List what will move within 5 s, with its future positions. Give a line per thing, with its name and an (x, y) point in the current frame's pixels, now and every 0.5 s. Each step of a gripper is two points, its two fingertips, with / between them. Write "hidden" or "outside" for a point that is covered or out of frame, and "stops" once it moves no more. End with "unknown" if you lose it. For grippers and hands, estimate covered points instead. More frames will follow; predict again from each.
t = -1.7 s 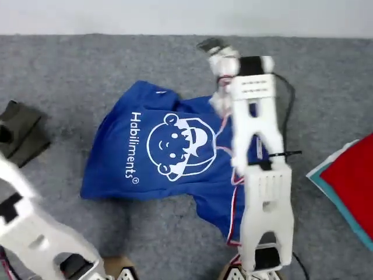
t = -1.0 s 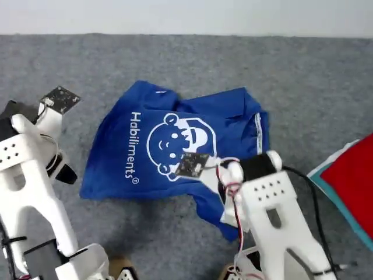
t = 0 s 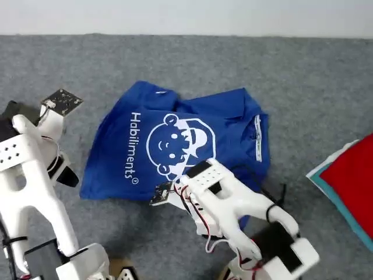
blue T-shirt: (178, 152) (178, 151) (178, 151) (178, 150) (180, 148) (181, 147) (176, 152) (172, 152) (171, 142) (172, 131) (170, 130)
left gripper: (77, 184)/(70, 179) (96, 193)/(86, 184) (115, 202)/(101, 189) (124, 202)/(111, 190) (119, 189)/(110, 182) (114, 176)/(110, 175) (89, 181)/(85, 180) (79, 182)/(75, 181) (92, 155)/(88, 155) (105, 107)/(100, 107) (112, 96)/(100, 98)
right gripper: (207, 233)/(218, 235) (220, 225)/(229, 226) (233, 218)/(239, 218) (243, 213)/(248, 213) (249, 214)/(254, 213) (255, 214)/(260, 213) (258, 224)/(262, 223) (257, 215)/(261, 214) (252, 166)/(256, 165) (249, 110)/(254, 109) (251, 101)/(260, 101)

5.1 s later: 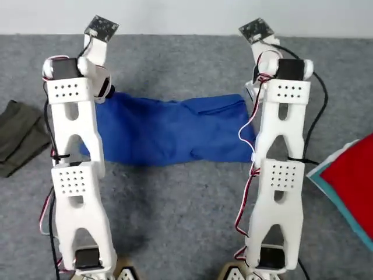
blue T-shirt: (170, 129) (170, 129) (170, 130) (171, 132) (172, 133) (178, 145) (183, 160) (184, 169) stops
left gripper: (113, 93)/(100, 97) (95, 126)/(82, 125) (109, 160)/(98, 154) (111, 162)/(103, 157) (106, 155)/(100, 152) (98, 171)/(91, 168) (91, 194)/(83, 189) (85, 209)/(77, 203) (71, 216)/(63, 210) (67, 222)/(60, 216) (72, 229)/(64, 223)
right gripper: (251, 99)/(261, 99) (249, 137)/(258, 143) (245, 158)/(253, 165) (239, 160)/(246, 164) (241, 164)/(247, 166) (251, 178)/(257, 179) (259, 197)/(265, 197) (261, 206)/(267, 206) (252, 180)/(262, 182) (235, 161)/(248, 164) (234, 159)/(245, 161)

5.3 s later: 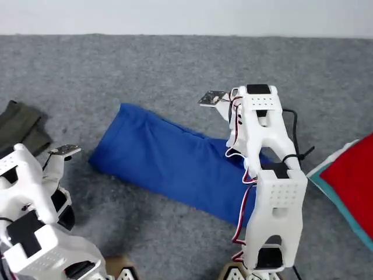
left gripper: (72, 229)/(64, 223) (72, 229)/(64, 223) (72, 229)/(64, 223) (77, 237)/(69, 231) (79, 239)/(71, 233) stops
right gripper: (234, 160)/(242, 162) (224, 165)/(231, 166) (213, 170)/(220, 170) (215, 165)/(225, 166) (213, 164)/(223, 165) (221, 153)/(231, 154) (203, 159)/(211, 160) (185, 167)/(193, 167) (199, 153)/(209, 154) (219, 147)/(231, 149) (224, 148)/(235, 150)

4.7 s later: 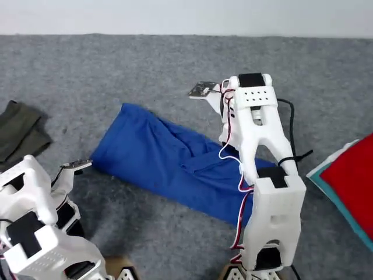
left gripper: (80, 240)/(72, 235) (80, 239)/(72, 234) (80, 239)/(72, 233) (80, 239)/(72, 233) (80, 239)/(72, 233) (80, 239)/(72, 233) (80, 239)/(72, 233) (81, 239)/(73, 234) (82, 240)/(74, 235) (88, 218)/(78, 214) (100, 162)/(84, 161)
right gripper: (226, 149)/(237, 152) (223, 147)/(234, 149) (225, 149)/(236, 152) (224, 148)/(233, 150) (231, 144)/(239, 145) (242, 145)/(248, 145) (256, 164)/(262, 165) (254, 174)/(261, 176) (242, 178)/(250, 180) (239, 177)/(248, 180) (251, 167)/(259, 173)

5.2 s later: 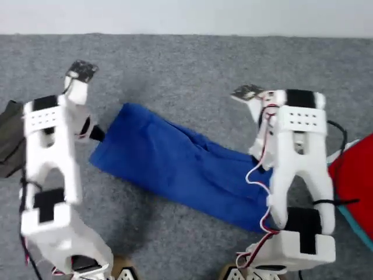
blue T-shirt: (184, 169) (185, 167) (186, 163) (191, 164) (205, 174) (213, 185) (212, 186) (212, 186) (213, 185) (216, 182) (266, 162)
left gripper: (105, 139)/(86, 140) (114, 139)/(103, 139) (116, 126)/(110, 126) (135, 129)/(130, 129) (195, 167)/(191, 166) (243, 196)/(237, 197) (229, 181)/(218, 183) (186, 174)/(174, 174) (161, 167)/(152, 166) (156, 163)/(149, 163) (137, 162)/(130, 162)
right gripper: (256, 163)/(264, 170) (286, 171)/(293, 179) (300, 176)/(307, 185) (326, 184)/(331, 192) (350, 192)/(356, 199) outside (341, 181)/(346, 186) (267, 174)/(279, 174) (239, 168)/(249, 168) (244, 163)/(251, 165) (293, 148)/(298, 149)

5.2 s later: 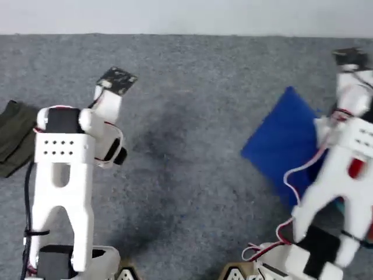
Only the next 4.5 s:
blue T-shirt: (299, 149) (351, 167) (372, 176) (372, 179) stops
left gripper: (124, 161)/(117, 161) (93, 163)/(86, 162) (75, 166)/(68, 164) (71, 167)/(64, 165) (53, 156)/(45, 155) (35, 145)/(26, 145) outside (51, 146)/(42, 146) (49, 136)/(41, 137) (28, 138)/(16, 142)
right gripper: (323, 139)/(328, 141) outside outside outside outside (315, 144)/(324, 148) (301, 163)/(307, 168) (300, 165)/(306, 171) (296, 174)/(302, 180) (296, 175)/(302, 182)

